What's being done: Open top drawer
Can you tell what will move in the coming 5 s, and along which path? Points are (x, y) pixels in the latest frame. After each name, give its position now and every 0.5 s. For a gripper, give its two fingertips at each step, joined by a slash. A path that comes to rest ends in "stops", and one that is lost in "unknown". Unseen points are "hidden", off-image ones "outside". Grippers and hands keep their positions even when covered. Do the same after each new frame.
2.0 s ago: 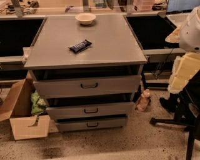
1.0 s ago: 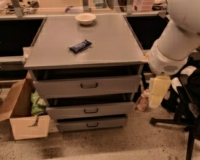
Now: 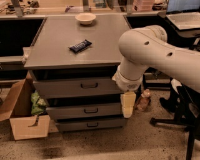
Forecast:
gray drawer with black handle: (88, 81) (88, 81) (88, 81) (88, 81) (88, 81) (88, 81) (88, 81) (88, 81) (88, 83) (88, 86) (88, 86)
robot gripper with yellow fingers: (127, 117)/(113, 78) (123, 111)/(110, 76) (120, 107)/(110, 73) (119, 104)/(110, 72) (118, 103)/(110, 73) (117, 103)/(111, 73) (116, 103)/(110, 74) (114, 96)/(111, 83) (113, 95)/(112, 88) stops

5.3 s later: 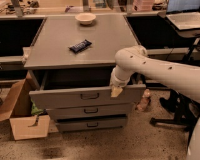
gray drawer with black handle: (88, 87) (88, 86) (88, 86) (88, 86) (88, 86) (88, 92) (88, 93) stops
robot gripper with yellow fingers: (114, 96)/(112, 89) (114, 98)/(111, 86) (117, 106)/(109, 76) (118, 109)/(110, 80) (119, 112)/(111, 84) (120, 110)/(116, 96) (120, 108)/(117, 101) (120, 109)/(117, 100) (120, 108)/(117, 100) (121, 112)/(118, 101) (121, 112)/(118, 101)

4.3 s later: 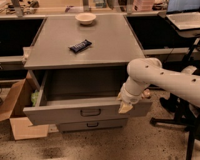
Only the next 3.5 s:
gray drawer with black handle: (88, 95) (88, 95) (88, 95) (88, 96) (89, 97) (89, 99) (89, 102) (89, 104)
robot gripper with yellow fingers: (121, 112)/(118, 101) (121, 112)/(118, 101) (122, 114)/(118, 101) (126, 123)/(117, 95) (129, 127)/(119, 97) (131, 129)/(123, 104) (132, 129)/(127, 112) (133, 128)/(129, 117)

